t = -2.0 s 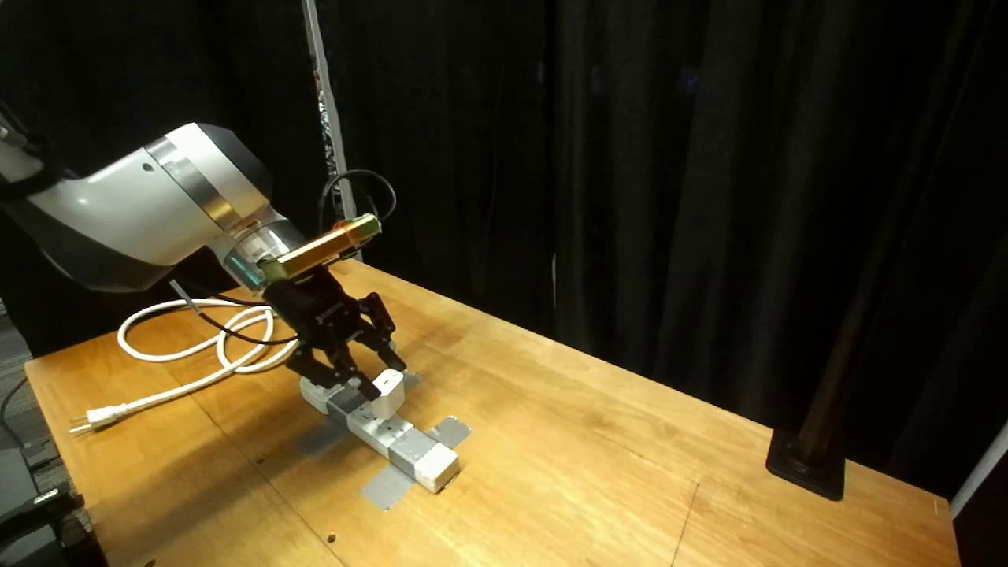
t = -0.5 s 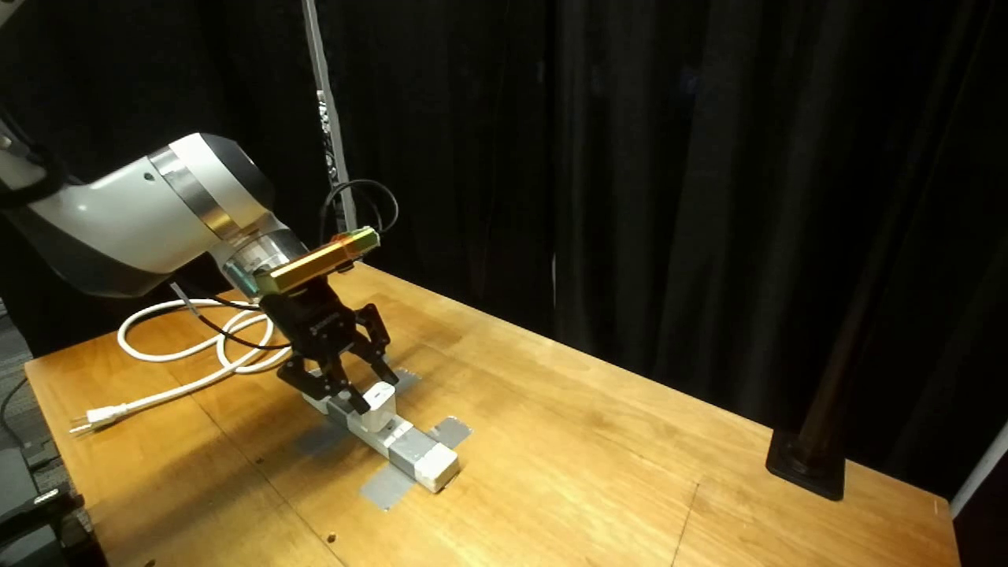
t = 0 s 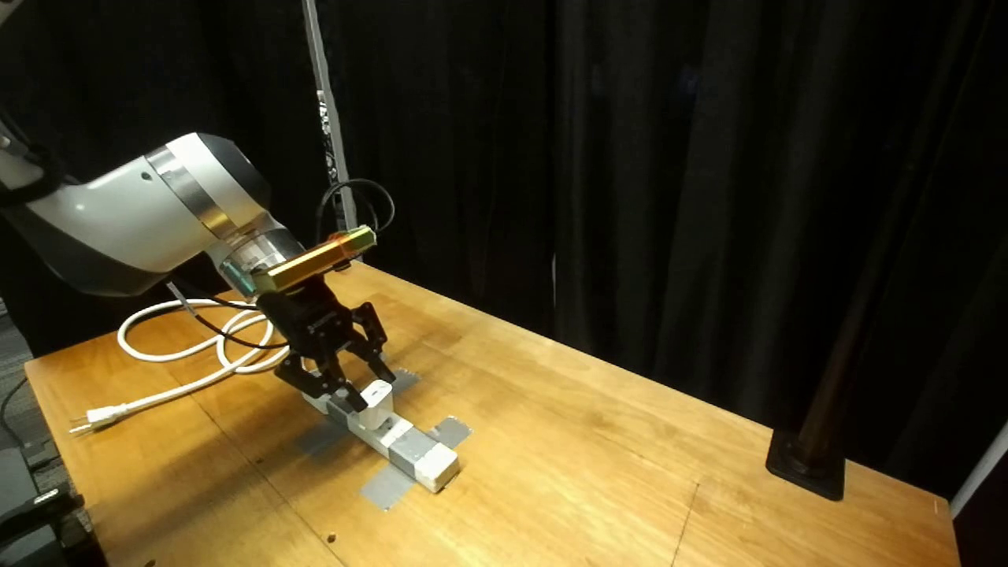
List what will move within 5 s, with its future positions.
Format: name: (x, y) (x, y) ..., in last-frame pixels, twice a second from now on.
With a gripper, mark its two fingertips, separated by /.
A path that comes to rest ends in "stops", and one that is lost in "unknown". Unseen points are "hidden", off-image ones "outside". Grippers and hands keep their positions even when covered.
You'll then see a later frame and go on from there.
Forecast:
white USB charger: (375, 405) (373, 403) (373, 403) (383, 395) (392, 387) (397, 385) (392, 397) (386, 403) stops
gripper: (390, 381)/(367, 404) (389, 380)/(366, 403) (389, 380)/(366, 403) (392, 376)/(369, 400) (410, 359)/(389, 381) (415, 360)/(393, 382) (411, 377)/(386, 399) (399, 379)/(374, 401) stops

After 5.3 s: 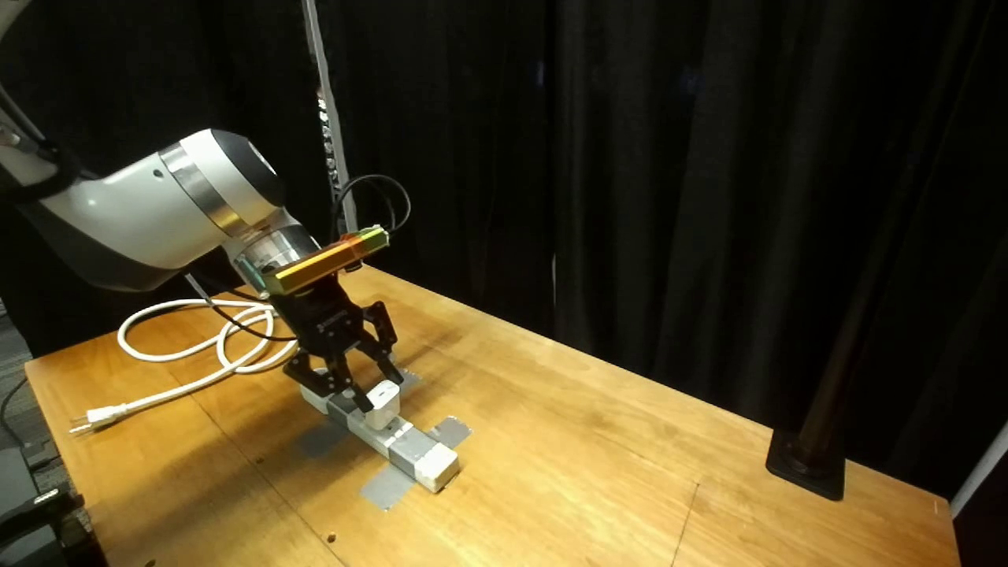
gripper: (398, 383)/(373, 406) (398, 385)/(373, 408) (398, 385)/(373, 409) (397, 385)/(373, 409) (397, 386)/(373, 409) (397, 389)/(372, 412) (389, 400)/(357, 427) (384, 405)/(331, 447) (382, 346)/(338, 387) (374, 314)/(321, 346) (371, 342)/(353, 356)

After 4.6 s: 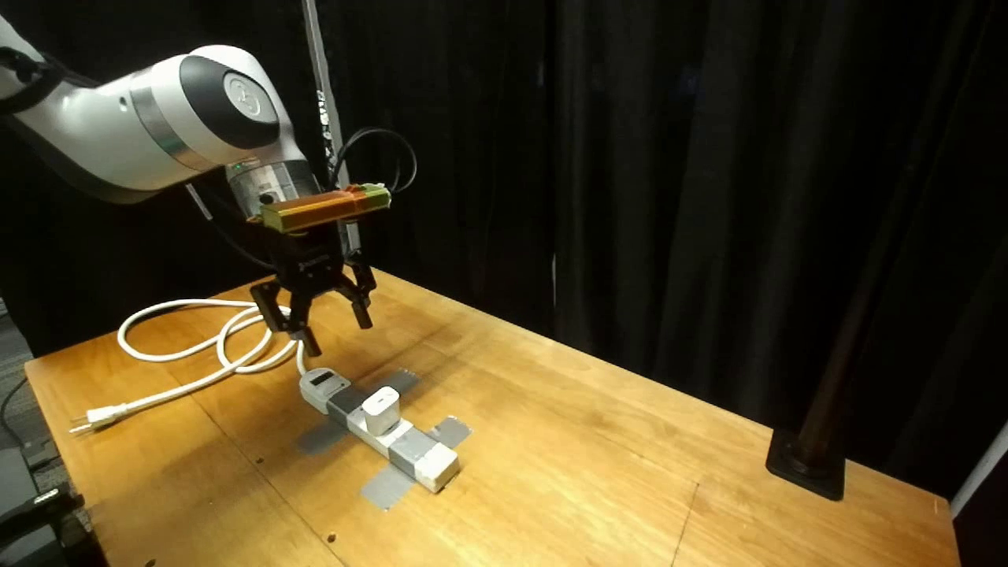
gripper: (368, 327)/(320, 353) (373, 344)/(362, 354) (389, 338)/(389, 339) (378, 367)/(378, 368) (339, 390)/(339, 390) (364, 373)/(364, 374) (373, 386)/(372, 387) (377, 390)/(376, 390) (382, 381)/(381, 381) (397, 379)/(396, 379) (393, 395)/(393, 395)

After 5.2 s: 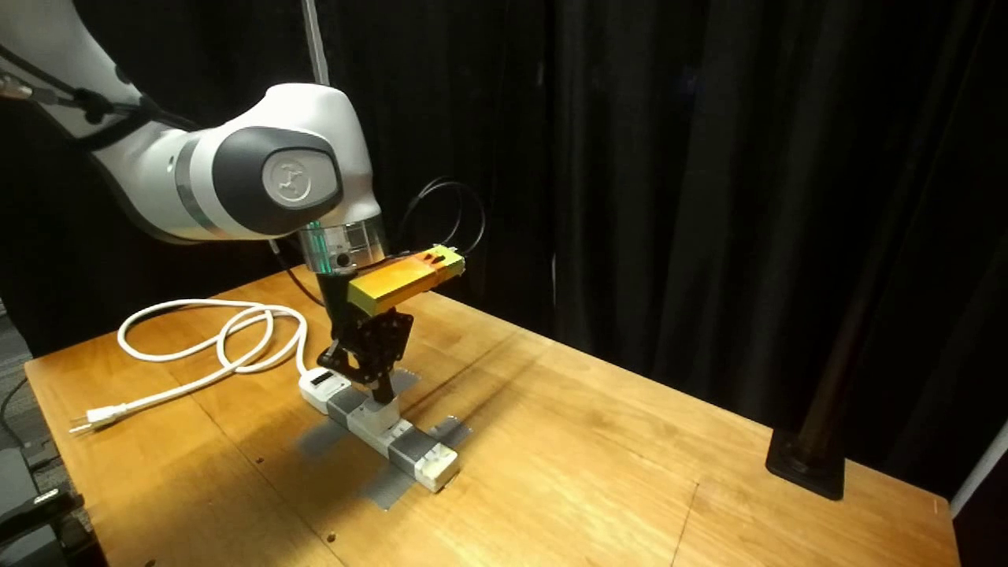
gripper: (386, 399)/(385, 400) (382, 397)/(381, 397) (385, 400)/(385, 400) (386, 400)/(386, 401) (385, 402)/(385, 402) (382, 401)/(381, 402) (381, 401)/(381, 401) (380, 400)/(379, 401) (379, 400)/(378, 401) (378, 394)/(353, 423) (374, 354)/(328, 399)

